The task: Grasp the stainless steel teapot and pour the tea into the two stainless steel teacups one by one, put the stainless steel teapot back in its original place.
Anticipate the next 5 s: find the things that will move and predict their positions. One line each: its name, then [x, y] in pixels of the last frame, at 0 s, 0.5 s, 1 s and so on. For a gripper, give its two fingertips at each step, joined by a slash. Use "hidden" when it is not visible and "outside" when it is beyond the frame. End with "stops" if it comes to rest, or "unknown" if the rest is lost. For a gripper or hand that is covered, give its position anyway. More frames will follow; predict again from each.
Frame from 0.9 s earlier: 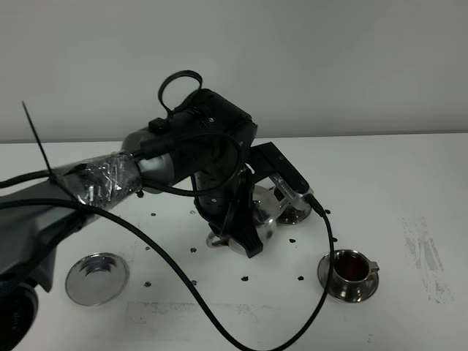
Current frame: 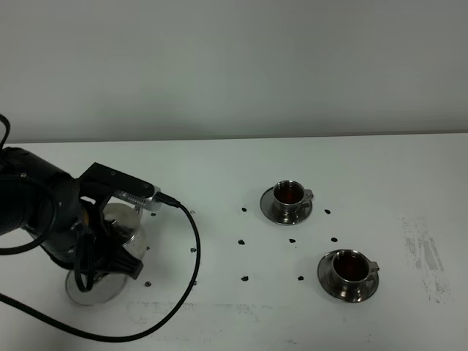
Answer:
stainless steel teapot: [116, 238] [101, 252] [92, 262] stops
black robot gripper: [96, 255]/[105, 258] [82, 268]/[91, 271] [73, 278]/[82, 281] [74, 281]/[83, 284] [73, 281]/[82, 284] [73, 281]/[81, 283] [73, 280]/[82, 283] [72, 279]/[84, 283] [65, 277]/[89, 282] [48, 273]/[86, 279] outside

